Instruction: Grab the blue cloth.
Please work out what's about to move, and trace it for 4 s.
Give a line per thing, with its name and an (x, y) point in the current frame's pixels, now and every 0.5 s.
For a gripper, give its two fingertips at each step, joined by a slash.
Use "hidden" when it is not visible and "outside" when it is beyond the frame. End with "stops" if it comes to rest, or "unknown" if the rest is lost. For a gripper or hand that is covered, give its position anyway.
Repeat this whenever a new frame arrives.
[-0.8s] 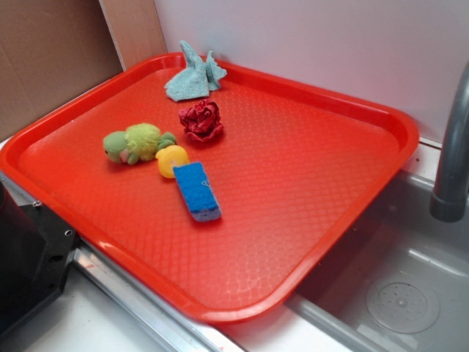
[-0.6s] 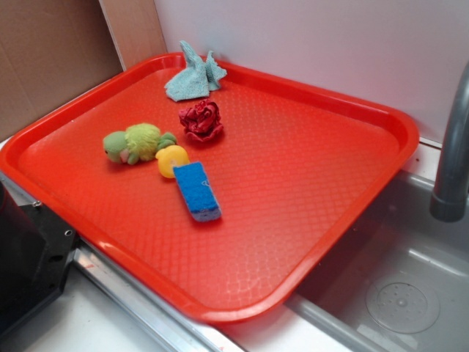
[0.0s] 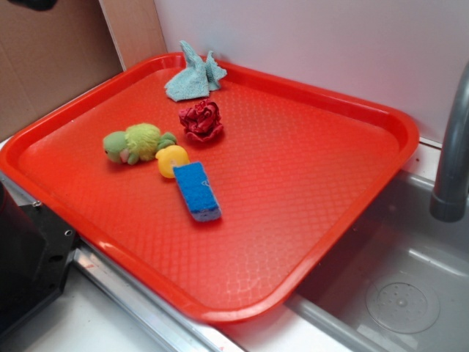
light blue cloth: (195, 76) (195, 76) (195, 76) (195, 76) (195, 76) (194, 76) (191, 76) (182, 69) (170, 56)
robot's right gripper: outside/(43, 2) (25, 8)/(80, 18) (92, 28)/(144, 33) (143, 54)/(191, 59) (158, 73)/(203, 78) (167, 79)/(209, 84) (177, 82)/(202, 82) (176, 70)/(189, 72) (160, 61)/(175, 63)

